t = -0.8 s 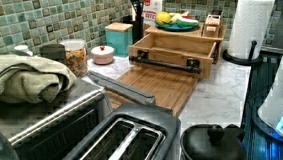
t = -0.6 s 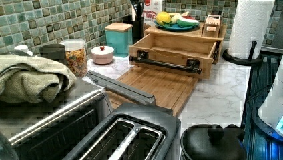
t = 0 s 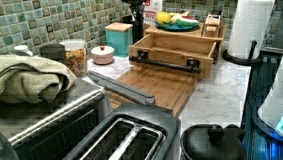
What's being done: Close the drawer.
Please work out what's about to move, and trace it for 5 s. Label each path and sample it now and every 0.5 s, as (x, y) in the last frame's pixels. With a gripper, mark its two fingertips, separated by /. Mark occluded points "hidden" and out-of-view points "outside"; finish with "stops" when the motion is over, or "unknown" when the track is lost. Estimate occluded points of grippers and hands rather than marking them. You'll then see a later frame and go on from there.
wooden drawer with black handle: (175, 54) (175, 54) (175, 54) (175, 54) (175, 54) (175, 54) (175, 54) (176, 52) (179, 49) (182, 44) (185, 41)
black robot gripper: (138, 25)/(138, 23) (149, 40)/(149, 38) (144, 53)/(144, 50) (136, 61)/(137, 59) (141, 67)/(142, 65) (152, 72)/(153, 69) (158, 74)/(159, 72) (160, 73)/(161, 71) (162, 70)/(163, 68) (168, 63)/(169, 61) (173, 57)/(174, 55)

